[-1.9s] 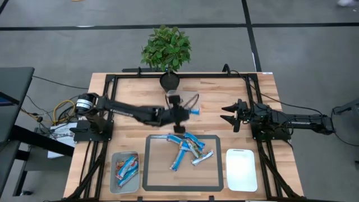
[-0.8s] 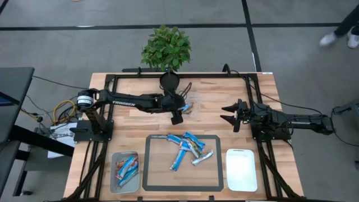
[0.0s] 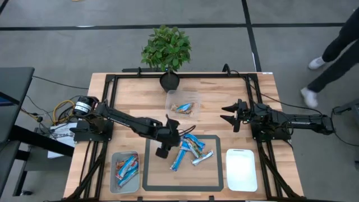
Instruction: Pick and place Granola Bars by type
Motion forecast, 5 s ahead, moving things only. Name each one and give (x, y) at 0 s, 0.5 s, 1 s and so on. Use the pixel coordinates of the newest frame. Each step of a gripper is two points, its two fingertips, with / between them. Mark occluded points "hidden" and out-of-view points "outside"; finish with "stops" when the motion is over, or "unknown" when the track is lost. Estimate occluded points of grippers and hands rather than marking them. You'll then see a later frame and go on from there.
blue granola bar: (177, 140) hidden hidden hidden (181, 140) (188, 134) (191, 124) (194, 113) stops
robot's left gripper: (178, 138)/(176, 144) (177, 137)/(175, 143) (178, 137)/(177, 142) (177, 141)/(177, 142) (176, 141)/(176, 141) (191, 130)/(191, 130) (194, 112)/(194, 113) (190, 111)/(190, 112) stops
robot's right gripper: (220, 116)/(221, 109) (220, 116)/(221, 109) (220, 116)/(221, 109) (220, 116)/(221, 109) (220, 116)/(221, 109) (221, 112)/(221, 109) (220, 116)/(218, 112) (205, 117)/(205, 113) (195, 116)/(196, 112) stops

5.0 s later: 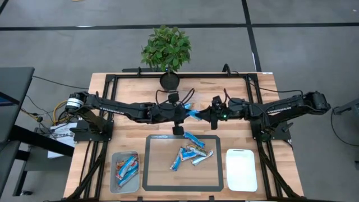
blue granola bar: (194, 114) (207, 136) (220, 157) (225, 164) (227, 168) (229, 172) stops
robot's left gripper: (190, 110)/(191, 113) (182, 111)/(182, 121) (180, 112)/(180, 122) (180, 112)/(180, 121) (180, 111)/(181, 121) (180, 111)/(181, 121) (180, 111)/(181, 121) (180, 113)/(181, 123) (178, 113)/(179, 123) stops
robot's right gripper: (195, 115)/(195, 114) (198, 125)/(198, 124) (218, 155)/(218, 154) (241, 169)/(242, 168) (244, 167)/(245, 166) (237, 163)/(239, 160) (215, 140)/(215, 134) (209, 146)/(210, 139) (204, 155)/(205, 147) (204, 157)/(205, 150) (204, 153)/(204, 151)

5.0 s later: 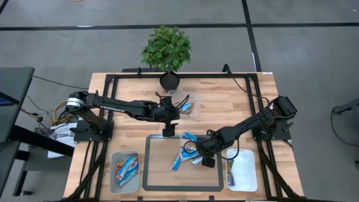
brown and blue granola bar: (196, 150) (196, 148) (192, 133) (188, 118) (185, 107) stops
blue granola bar: (194, 140) (194, 140) (194, 140) (194, 140) (194, 140) (194, 140) (194, 140) (194, 140) (194, 140) (206, 144) (218, 149)
robot's left gripper: (177, 113)/(178, 123) (175, 114)/(176, 124) (165, 115)/(166, 124) (162, 117)/(163, 126) stops
robot's right gripper: (204, 153)/(204, 151) (201, 150)/(201, 149) (193, 122)/(194, 120) (190, 108)/(191, 107) (189, 109)/(191, 105) (190, 126)/(191, 120) (196, 138)/(197, 133) (196, 143)/(198, 137) (196, 145)/(198, 138) (196, 142)/(197, 141) (205, 149)/(205, 148)

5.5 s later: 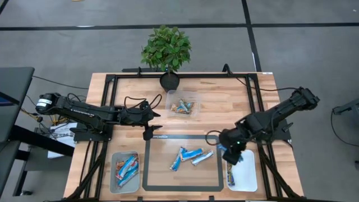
blue granola bar: (231, 153) (239, 163) (242, 169) (242, 175) (242, 178) stops
robot's left gripper: (161, 117)/(162, 126) (161, 117)/(162, 126) (160, 117)/(161, 126) (159, 117)/(161, 126) (159, 117)/(161, 126) (159, 117)/(161, 126) (156, 125)/(156, 135) (145, 128)/(144, 137) (138, 127)/(136, 136) (138, 127)/(136, 136) (138, 130)/(134, 140)
robot's right gripper: (233, 156)/(234, 155) (247, 167)/(248, 166) (248, 169)/(250, 168) (242, 168)/(248, 164) (214, 161)/(215, 155) (212, 163)/(211, 157) (209, 158)/(208, 152) (206, 158)/(206, 152) stops

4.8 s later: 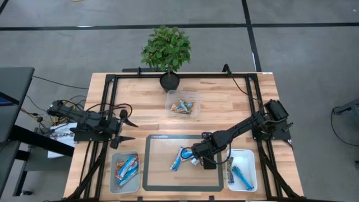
silver and blue granola bar: (202, 158) (202, 158) (202, 158) (201, 157) (200, 155) (188, 136) (180, 105) (183, 96) (182, 99) stops
robot's right gripper: (204, 157)/(204, 151) (204, 157)/(204, 152) (203, 157)/(203, 152) (202, 154)/(202, 152) (201, 153)/(201, 152) (192, 142)/(192, 142) (182, 104)/(182, 104) (185, 97)/(185, 97) (184, 102)/(185, 99) (179, 116)/(180, 109) (191, 154)/(189, 147)

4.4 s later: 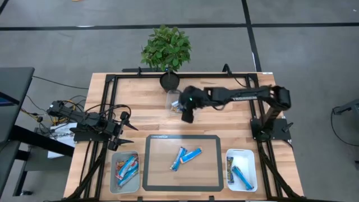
blue granola bar: (191, 155) (191, 155) (191, 155) (191, 155) (191, 155) (186, 147) (174, 127) (174, 103) (184, 96) (185, 100) hidden
robot's right gripper: (179, 110)/(181, 103) (188, 149)/(186, 142) (197, 159)/(194, 153) (195, 156)/(193, 150) (197, 155)/(195, 150) (193, 155)/(193, 153) (177, 138)/(177, 136) (178, 101)/(178, 99) (191, 99)/(191, 98) (187, 103)/(189, 97) (179, 128)/(177, 120)

